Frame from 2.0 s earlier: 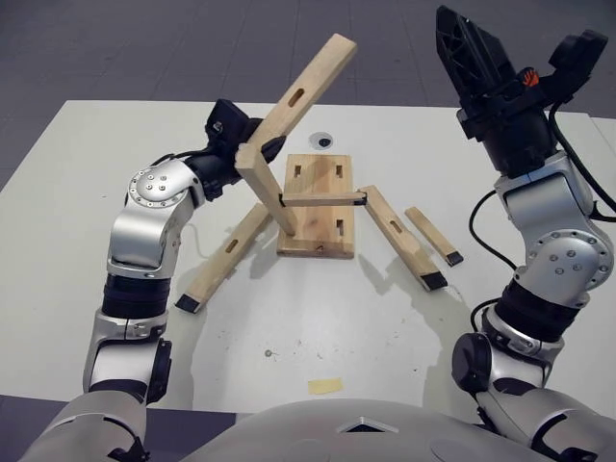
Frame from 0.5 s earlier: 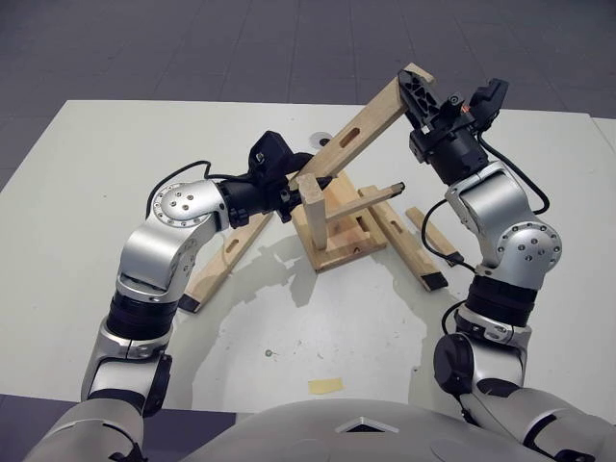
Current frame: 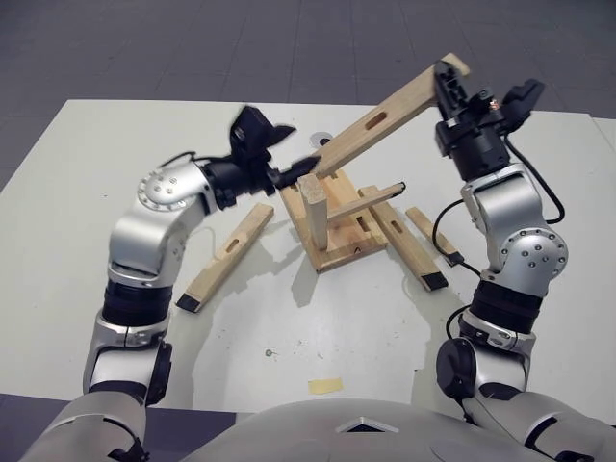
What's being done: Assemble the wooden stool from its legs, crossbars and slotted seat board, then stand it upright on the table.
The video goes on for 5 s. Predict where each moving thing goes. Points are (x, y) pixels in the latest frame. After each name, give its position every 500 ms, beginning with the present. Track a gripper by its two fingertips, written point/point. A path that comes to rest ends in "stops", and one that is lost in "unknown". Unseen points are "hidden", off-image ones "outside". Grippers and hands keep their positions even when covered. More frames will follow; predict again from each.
slotted wooden seat board: (330, 213) (330, 213) (327, 214) (324, 215) (321, 210) (317, 204) stops
wooden stool leg: (315, 213) (317, 214) (325, 221) (326, 218) (317, 209) (305, 197) stops
short wooden crossbar: (363, 202) (364, 202) (367, 198) (367, 194) (358, 190) (347, 184) stops
wooden stool leg: (381, 118) (470, 122) (438, 155) (436, 156) (429, 149) (416, 142) (397, 149) (390, 161) (388, 159) (386, 161) (384, 163)
left gripper: (321, 157)/(296, 128) (303, 90)/(270, 59) (340, 195)/(314, 146) (360, 227)/(329, 168) (353, 198)/(323, 158) (336, 179)/(317, 157) (335, 178)/(317, 156) (338, 181)/(320, 159) stops
right gripper: (438, 62)/(451, 64) (521, 62)/(538, 67) (462, 101)/(484, 100) (459, 102)/(482, 100) (451, 96)/(473, 94) (434, 91)/(457, 89) (409, 98)/(430, 96) (395, 115)/(417, 110) (394, 112)/(415, 107) (393, 117)/(414, 111) (392, 122)/(412, 115)

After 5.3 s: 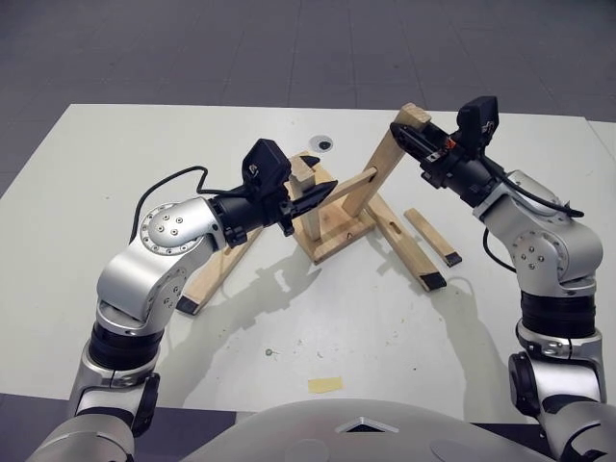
slotted wooden seat board: (317, 206) (316, 202) (313, 197) (312, 197) (312, 198) (315, 194) (330, 186) (346, 181) (346, 182) (341, 191) (330, 212)
wooden stool leg: (307, 199) (305, 195) (301, 188) (306, 189) (309, 191) (321, 186) (373, 166) (422, 147) (423, 147) (419, 149) (409, 154)
short wooden crossbar: (345, 189) (345, 186) (341, 180) (343, 178) (344, 178) (351, 171) (377, 147) (401, 126) (401, 126) (393, 130) (374, 141)
wooden stool leg: (382, 164) (385, 162) (383, 156) (384, 151) (384, 150) (387, 143) (395, 118) (397, 96) (395, 96) (382, 100) (352, 113)
left gripper: (338, 182)/(321, 160) (335, 177)/(319, 155) (346, 164)/(319, 133) (416, 179)/(375, 126) outside outside (292, 13)/(234, 18) (299, 43)/(242, 41) (310, 69)/(255, 62) (309, 81)/(256, 72) (310, 87)/(257, 76)
right gripper: (391, 125)/(411, 117) (392, 130)/(414, 124) (441, 26)/(501, 25) (424, 0)/(505, 0) (360, 40)/(437, 24) (314, 107)/(377, 71) (366, 126)/(432, 90) (430, 107)/(498, 88) (421, 128)/(462, 126) (415, 135)/(446, 130) (407, 139)/(438, 126)

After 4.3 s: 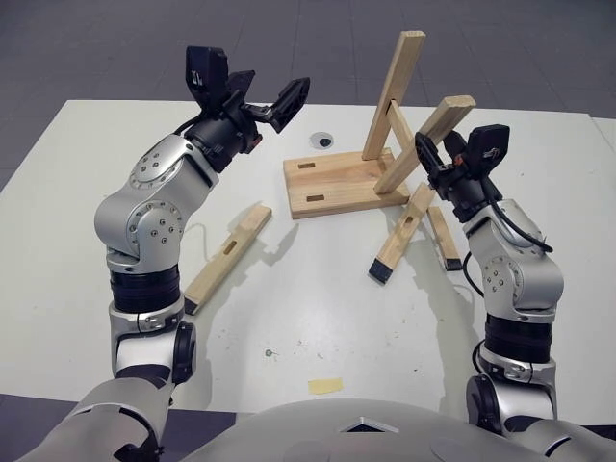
slotted wooden seat board: (346, 183) (334, 204) (323, 224) (323, 236) (337, 233) (352, 230) stops
wooden stool leg: (423, 146) (413, 152) (403, 157) (400, 157) (408, 148) (417, 139) stops
short wooden crossbar: (400, 125) (382, 136) (363, 147) (355, 152) (363, 148) (371, 143) stops
wooden stool leg: (394, 95) (364, 108) (334, 121) (318, 129) (323, 130) (328, 130) stops
wooden stool leg: (225, 259) (219, 263) (213, 267) (209, 270) stops
wooden stool leg: (403, 233) (403, 233) (403, 233) (406, 233) (413, 234) (421, 235) (416, 235) (414, 235) (408, 235) stops
short wooden crossbar: (445, 238) (445, 238) (445, 238) (445, 238) (445, 238) (445, 238) (445, 238) (444, 238) (439, 233) (460, 199) (460, 121)
left gripper: (309, 78)/(255, 70) (310, 84)/(257, 75) (310, 91)/(258, 79) (297, 97)/(243, 86) (261, 102)/(202, 95) (226, 108)/(162, 104) (224, 127)/(162, 125) (226, 141)/(166, 139) (228, 139)/(167, 137) (227, 115)/(164, 114) (262, 68)/(206, 77)
right gripper: (418, 133)/(449, 132) (410, 137)/(441, 128) (402, 142)/(433, 124) (411, 148)/(445, 130) (445, 158)/(488, 153) (478, 167)/(530, 175) (442, 223)/(484, 215) (427, 244)/(455, 233) (429, 238)/(447, 231) (454, 205)/(470, 201) (450, 130)/(473, 122)

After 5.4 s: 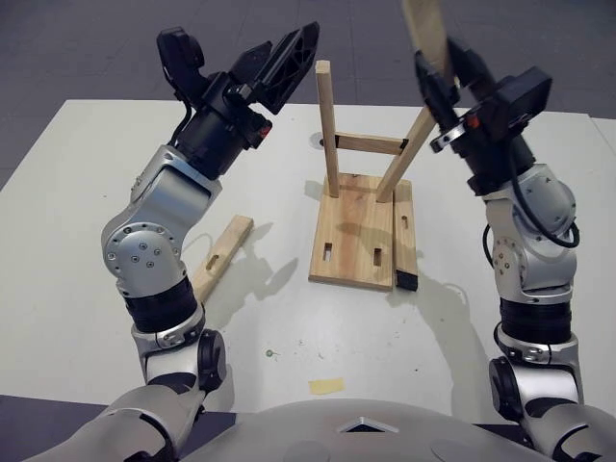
wooden stool leg: (207, 274) (207, 274) (207, 274) (207, 274) (207, 274) (206, 274) (204, 274) (206, 273) (211, 269) (216, 265) (217, 263)
short wooden crossbar: (430, 40) (383, 67) (335, 94) (316, 86) (248, 131) (199, 217) (190, 224) (191, 225) (202, 222) (213, 219) (237, 175)
left gripper: (317, 22)/(271, 41) (336, 32)/(301, 41) (355, 41)/(331, 40) (327, 31)/(316, 29) (254, 83)/(245, 81) (203, 183)/(195, 180) (192, 190)/(184, 188) (194, 190)/(186, 188) (209, 186)/(201, 185) (224, 183)/(216, 182) (251, 130)/(241, 129)
right gripper: (418, 52)/(449, 37) (376, 88)/(401, 69) (335, 123)/(354, 102) (341, 120)/(366, 95) (370, 128)/(414, 95) (403, 141)/(472, 107) (407, 145)/(480, 116) (405, 153)/(476, 123) (399, 155)/(468, 123) (392, 157)/(461, 122) (350, 149)/(414, 109)

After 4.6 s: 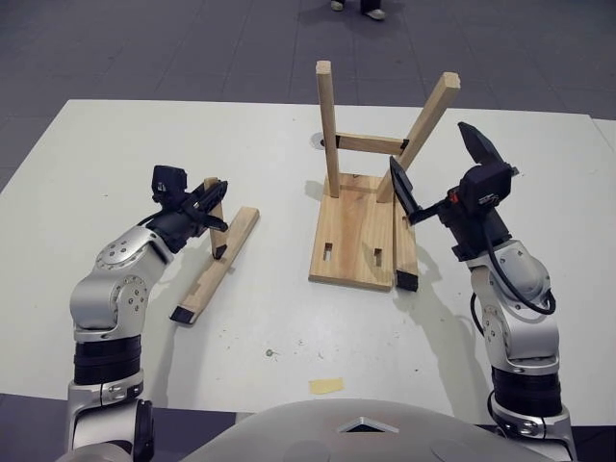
wooden stool leg: (217, 264) (217, 263) (217, 263) (218, 263) (218, 263) (218, 263) (218, 263) (214, 258) (209, 246) (216, 240) (221, 236)
short wooden crossbar: (216, 218) (242, 164) (269, 110) (286, 83) (289, 100) (280, 126) (227, 192) (198, 225) (200, 220) (208, 214) (212, 210)
left gripper: (227, 182)/(218, 181) (258, 117)/(247, 115) (288, 52)/(275, 50) (304, 26)/(291, 23) (299, 59)/(288, 55) (285, 100)/(275, 94) (230, 170)/(223, 165) (202, 208)/(195, 203) (208, 204)/(201, 200) (216, 198)/(209, 193) (218, 194)/(212, 190)
right gripper: (391, 157)/(459, 122) (340, 147)/(402, 105) (289, 136)/(346, 88) (266, 130)/(320, 81) (287, 132)/(341, 90) (313, 138)/(367, 103) (360, 161)/(416, 137) (388, 175)/(447, 157) (394, 174)/(454, 159) (393, 163)/(454, 148) (390, 154)/(451, 138)

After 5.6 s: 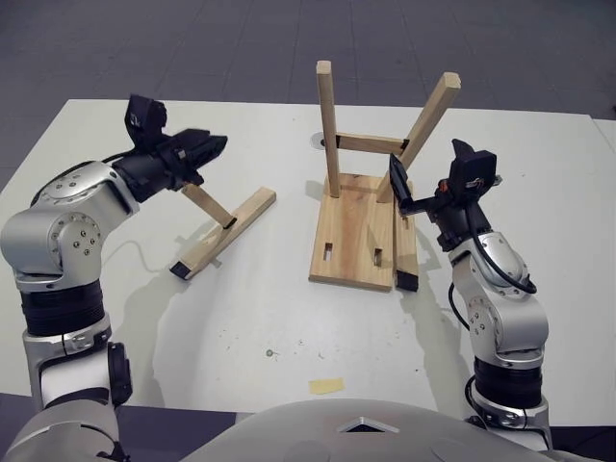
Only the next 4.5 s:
left gripper: (227, 138)/(210, 132) (223, 109)/(184, 111) (219, 117)/(172, 121) (211, 114)/(167, 123) (215, 100)/(169, 113) (184, 50)/(134, 65) (225, 96)/(178, 106) (188, 37)/(130, 39) (203, 130)/(156, 116) (231, 242)/(200, 216)
right gripper: (392, 154)/(453, 140) (383, 153)/(444, 137) (376, 163)/(434, 146) (374, 169)/(431, 152) (375, 167)/(432, 149) (375, 167)/(431, 149) (364, 175)/(419, 157) (368, 172)/(424, 156) (382, 179)/(440, 167) (388, 184)/(446, 174)

